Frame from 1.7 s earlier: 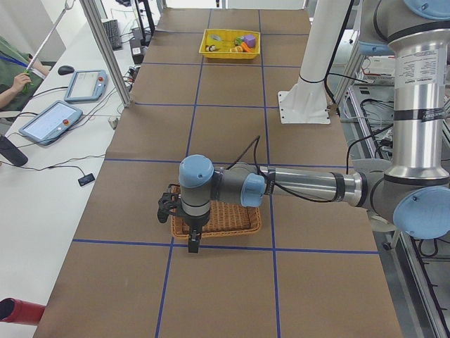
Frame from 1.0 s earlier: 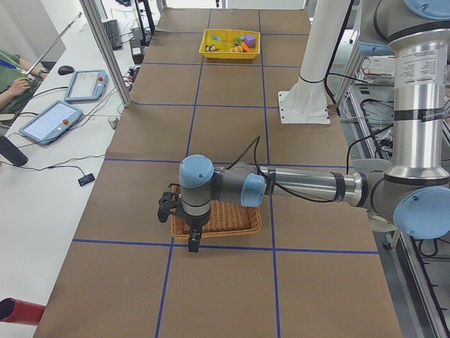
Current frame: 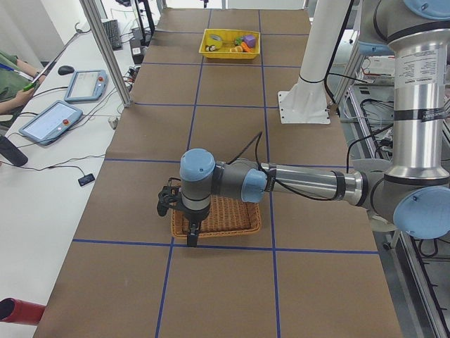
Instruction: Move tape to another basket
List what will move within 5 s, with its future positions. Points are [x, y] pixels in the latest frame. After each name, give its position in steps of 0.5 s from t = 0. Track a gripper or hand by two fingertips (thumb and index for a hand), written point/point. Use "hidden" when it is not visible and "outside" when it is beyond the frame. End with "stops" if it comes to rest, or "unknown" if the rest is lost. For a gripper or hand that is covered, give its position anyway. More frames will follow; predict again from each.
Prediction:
yellow tape roll: [215, 40] [215, 40] [215, 40] [215, 40] [215, 40] [215, 40] [216, 41] [215, 38] [213, 32] [209, 29] [208, 30]
robot's left gripper: [193, 244]/[198, 220] [192, 241]/[197, 217] [190, 236]/[196, 212] [190, 235]/[196, 212] [190, 235]/[196, 212] [190, 236]/[196, 212] [191, 236]/[196, 213] [190, 236]/[196, 212] [189, 235]/[195, 211] [186, 232]/[192, 209] [177, 209]/[183, 187]
robot's right gripper: [205, 13]/[202, 6] [207, 29]/[201, 24] [209, 37]/[202, 33] [213, 40]/[206, 35] [215, 42]/[209, 37] [216, 44]/[210, 39] [215, 45]/[211, 42] [213, 44]/[212, 43] [212, 36]/[210, 35] [206, 30]/[205, 30] [205, 35]/[205, 35]

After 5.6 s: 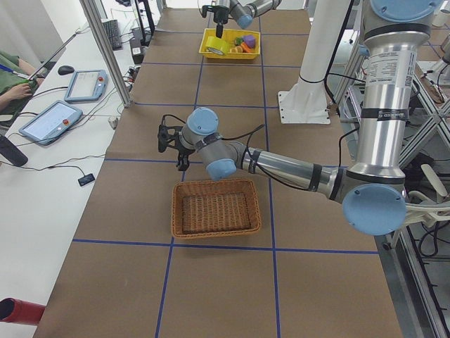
yellow tape roll: [217, 46] [230, 47] [242, 49] [248, 45] [252, 39] [256, 35] [256, 35] [256, 36] stops
reacher stick with green handle: [54, 56] [52, 53] [50, 51] [50, 50] [49, 50] [48, 49] [45, 49] [43, 49] [40, 49] [36, 52] [31, 54]
hand on the left: [27, 84]/[32, 90] [22, 79]/[26, 87] [17, 75]/[21, 84] [15, 72]/[19, 81] [15, 70]/[18, 77] stops
robot's left gripper: [179, 161]/[179, 140] [199, 117]/[192, 97] [215, 91]/[209, 70] [234, 60]/[229, 39] [245, 47]/[240, 27] [246, 46]/[242, 26] [248, 44]/[244, 24] [251, 42]/[247, 24] [254, 38]/[251, 24] [256, 35]/[253, 23] [255, 33]/[254, 27]
robot's right gripper: [219, 53]/[219, 55] [233, 56]/[233, 58] [243, 57]/[243, 60] [249, 57]/[249, 60] [253, 50]/[253, 54] [255, 46]/[255, 49] stops

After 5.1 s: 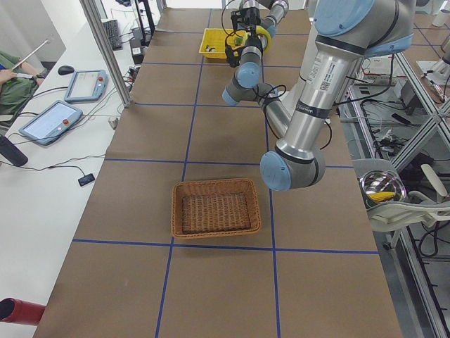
yellow tape roll: [257, 39] [257, 41] [238, 63] [215, 89] [193, 115] [192, 145] [191, 174] [199, 188] [210, 197] [216, 202] [213, 204]
robot's left gripper: [255, 33]/[254, 28] [256, 34]/[254, 30] [239, 47]/[238, 42] [212, 75]/[211, 69] [199, 105]/[199, 100] [198, 137]/[199, 132] [192, 161]/[194, 156] [205, 186]/[207, 181] [216, 194]/[218, 190] [216, 198]/[220, 187] [209, 205]/[217, 187]
robot's right gripper: [253, 42]/[254, 52] [250, 37]/[252, 51] [232, 37]/[233, 48] [208, 37]/[209, 44] [195, 34]/[195, 36] [187, 27]/[186, 25] [190, 23]/[187, 17] [201, 20]/[198, 13] [206, 19]/[203, 12] [206, 20]/[203, 13] [210, 22]/[206, 16]

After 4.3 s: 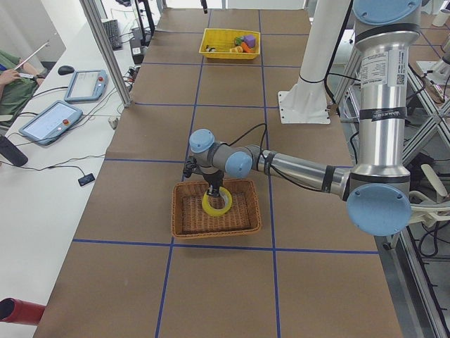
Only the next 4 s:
robot's left gripper: [219, 195]/[220, 190] [212, 202]/[218, 185] [204, 215]/[212, 195] [199, 234]/[205, 210] [201, 257]/[209, 231] [203, 258]/[207, 231] stops
robot's right gripper: [206, 19]/[203, 12] [208, 21]/[205, 14] [213, 23]/[210, 17] [216, 23]/[213, 17] [221, 18]/[219, 13] stops

